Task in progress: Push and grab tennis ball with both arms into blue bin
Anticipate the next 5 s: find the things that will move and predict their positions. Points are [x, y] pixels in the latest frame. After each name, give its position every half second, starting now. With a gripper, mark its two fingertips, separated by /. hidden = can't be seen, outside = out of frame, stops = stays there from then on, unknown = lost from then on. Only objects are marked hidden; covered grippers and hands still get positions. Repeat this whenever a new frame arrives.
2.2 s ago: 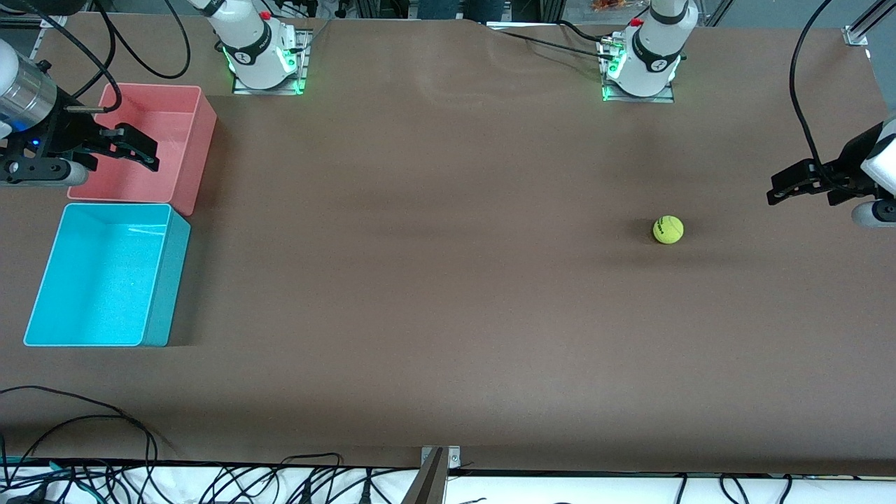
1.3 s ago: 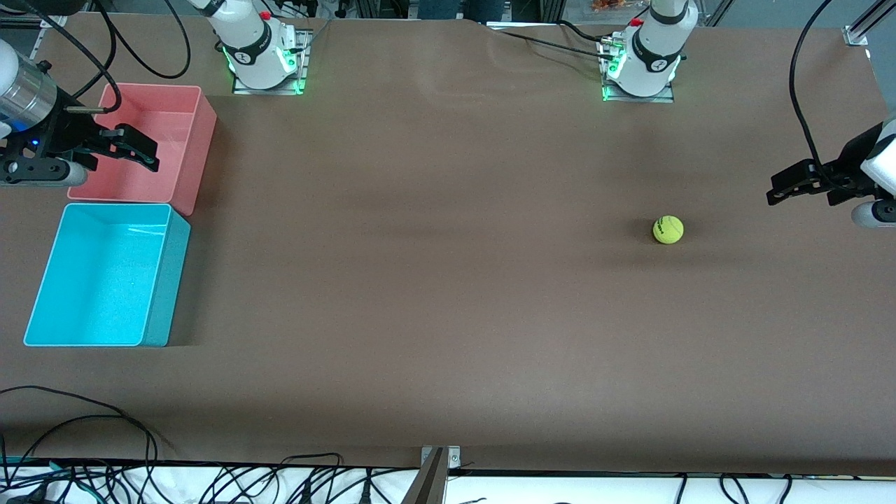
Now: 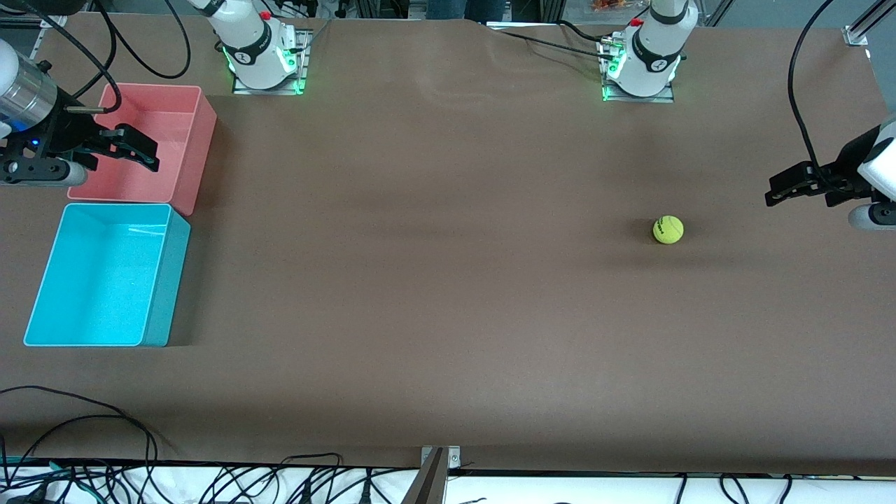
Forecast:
robot's left gripper: [770, 200]/[825, 201] [769, 200]/[825, 200] [769, 200]/[825, 200] [769, 199]/[825, 200] [769, 200]/[824, 200] [768, 203]/[821, 203] [783, 202]/[794, 201] [781, 204]/[782, 204] [773, 235]/[773, 235] [727, 249]/[727, 248] [696, 242]/[696, 242]

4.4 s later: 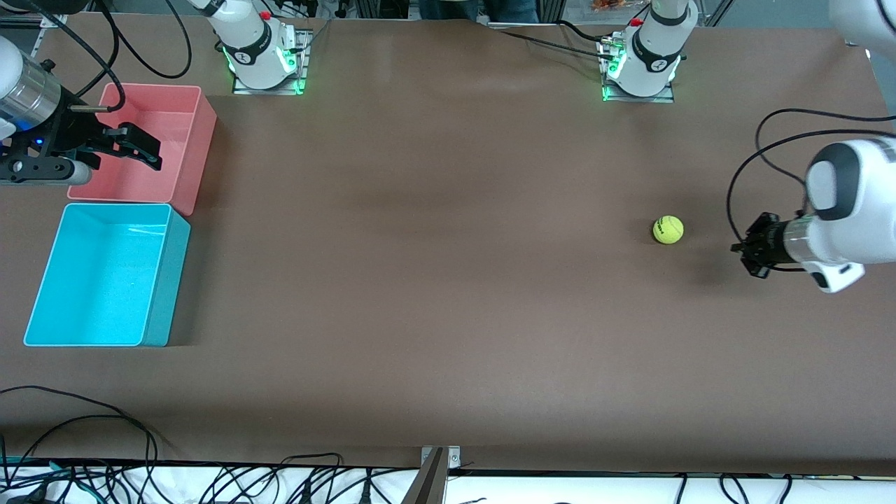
yellow tennis ball: [668, 230] [668, 230] [668, 230] [668, 230] [589, 242] [509, 255] [429, 267] [346, 277] [277, 280] [224, 279] [202, 275]
robot's left gripper: [734, 249]/[734, 249] [700, 245]/[700, 245] [708, 235]/[708, 234] [748, 223]/[748, 223] [657, 225]/[657, 225] [678, 230]/[678, 230] [730, 252]/[730, 251] [772, 249]/[772, 248] [790, 234]/[791, 234] [781, 231]/[816, 228] [780, 229]/[837, 226]
robot's right gripper: [100, 164]/[156, 164] [100, 164]/[156, 164] [100, 164]/[156, 164] [100, 164]/[156, 164] [100, 164]/[156, 164] [100, 164]/[156, 164] [100, 164]/[156, 164] [106, 162]/[161, 162] [146, 192]/[195, 191] [160, 224]/[207, 222] [170, 249]/[215, 246]

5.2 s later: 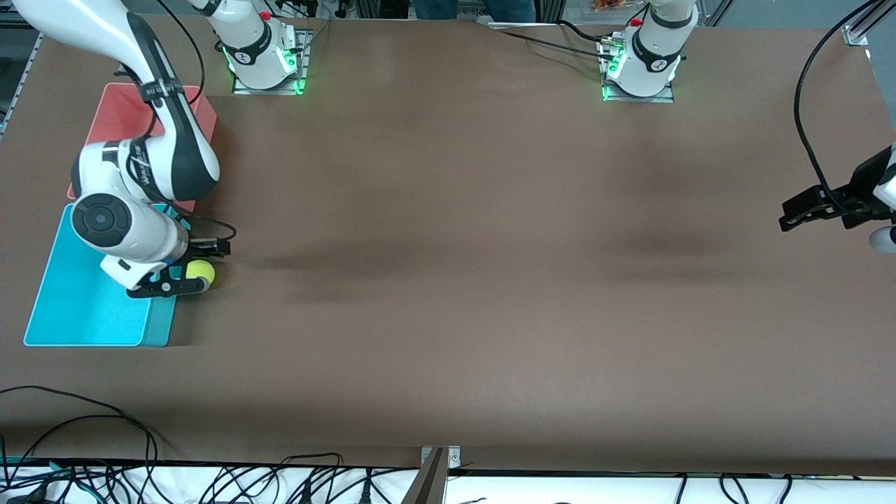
yellow tennis ball: [200, 273] [204, 272] [204, 272] [206, 272] [172, 255] [130, 235] [126, 230] [131, 229] [135, 229] stops
robot's left gripper: [784, 225]/[842, 223] [799, 224]/[857, 219] [789, 206]/[845, 201] [746, 193]/[798, 191] [758, 194]/[809, 190] stops
robot's right gripper: [176, 257]/[220, 253] [184, 273]/[225, 269] [182, 276]/[222, 272] [193, 277]/[220, 274] [166, 264]/[197, 260] [116, 240]/[149, 233] [100, 236]/[130, 229] [117, 237]/[142, 229] [125, 237]/[157, 227] [100, 221]/[135, 210] [59, 189]/[102, 175]

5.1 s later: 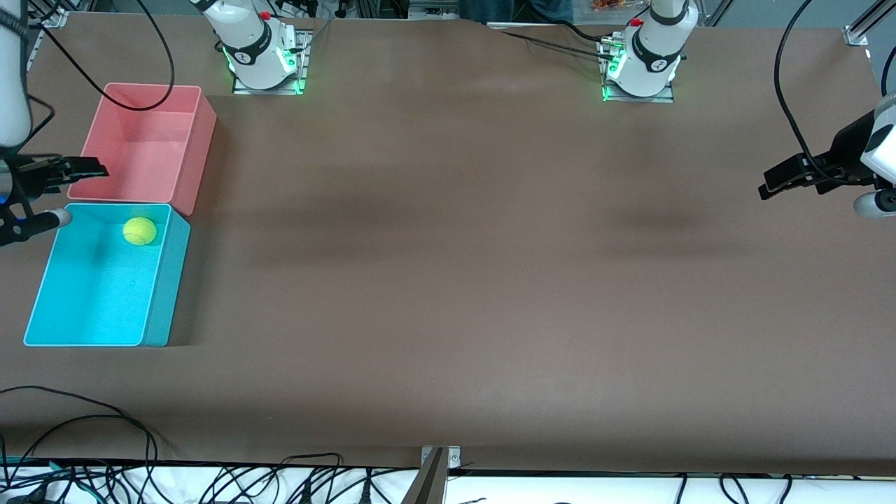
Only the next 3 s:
robot's right gripper: [61, 187]/[105, 172] [83, 177]/[135, 168] [102, 172]/[155, 170] [77, 154]/[125, 157] [74, 151]/[128, 153] [76, 165]/[130, 165] [71, 168]/[126, 168]

